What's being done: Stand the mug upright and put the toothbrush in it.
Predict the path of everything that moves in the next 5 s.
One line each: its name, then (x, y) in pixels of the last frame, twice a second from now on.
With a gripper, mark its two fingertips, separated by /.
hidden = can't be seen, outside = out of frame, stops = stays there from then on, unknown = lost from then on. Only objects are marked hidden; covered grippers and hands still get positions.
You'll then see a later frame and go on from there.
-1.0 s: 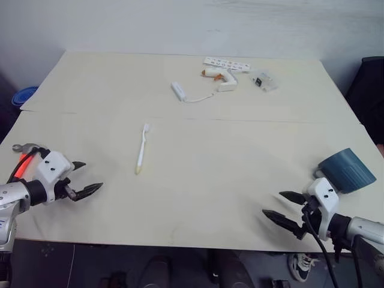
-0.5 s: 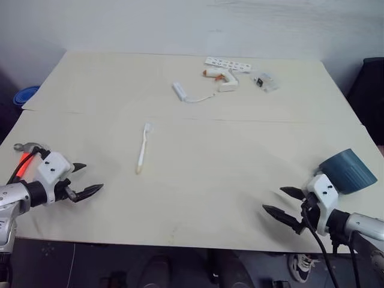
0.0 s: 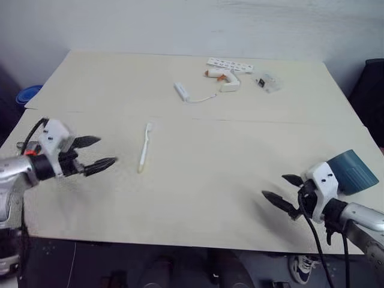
blue mug: (346, 171) (346, 171) (348, 169) (349, 165) (345, 164) (347, 164) (348, 163) (345, 163) (345, 161) (318, 155) (252, 141)
left gripper: (101, 139)/(118, 159) (195, 158)/(191, 191) (201, 156)/(198, 189) (202, 153)/(199, 186) (204, 150)/(201, 183) (208, 147)/(206, 181) (207, 146)/(205, 180) (207, 145)/(205, 179) (208, 145)/(206, 179) (195, 144)/(196, 176) (164, 140)/(170, 168)
right gripper: (282, 176)/(262, 191) (308, 174)/(291, 183) (322, 168)/(307, 179) (321, 160)/(302, 172) (318, 159)/(297, 174) (324, 163)/(307, 177) (325, 160)/(312, 171) (323, 157)/(314, 167) (322, 158)/(314, 166) (296, 153)/(290, 160) (236, 141)/(229, 146)

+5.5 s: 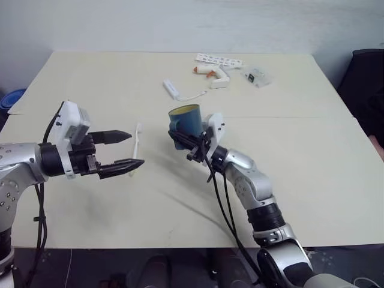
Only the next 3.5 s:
blue mug: (185, 127) (193, 131) (202, 134) (203, 134) (204, 134) (206, 134) (212, 134) (213, 134)
white toothbrush: (136, 149) (136, 149) (136, 149) (135, 148) (134, 147) (134, 141) (182, 76) (213, 79)
left gripper: (132, 136)/(145, 161) (134, 137)/(147, 162) (135, 136)/(149, 160) (127, 134)/(139, 148) (135, 136)/(139, 145) (142, 131)/(140, 137) (185, 65)/(187, 68) (216, 70)/(220, 72)
right gripper: (175, 128)/(168, 132) (197, 140)/(188, 151) (223, 151)/(211, 170) (235, 145)/(225, 170) (240, 138)/(230, 166) (248, 130)/(236, 160) (254, 134)/(239, 161) (257, 135)/(240, 160)

